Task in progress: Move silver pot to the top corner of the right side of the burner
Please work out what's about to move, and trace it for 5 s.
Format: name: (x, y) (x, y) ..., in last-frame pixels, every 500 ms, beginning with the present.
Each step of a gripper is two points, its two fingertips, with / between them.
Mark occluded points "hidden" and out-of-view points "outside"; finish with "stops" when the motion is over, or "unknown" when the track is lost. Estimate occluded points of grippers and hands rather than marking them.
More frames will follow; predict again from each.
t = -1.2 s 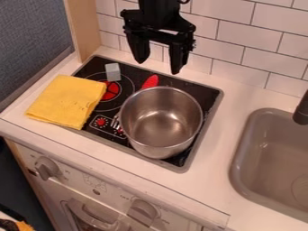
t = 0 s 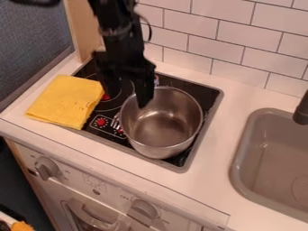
silver pot: (161, 122) (161, 125) (161, 128) (161, 131) (164, 118) (170, 84) (181, 78) (192, 81) (198, 83) (199, 85) (199, 85)
black robot gripper: (113, 97)/(142, 107) (116, 107)/(138, 115) (120, 117)/(133, 123) (123, 128)/(129, 131) (126, 117)/(131, 120) (133, 88)/(138, 90) (145, 81)/(150, 83) (158, 81)/(162, 84) (160, 82)/(170, 85) (152, 81)/(175, 86) (148, 73)/(176, 78)

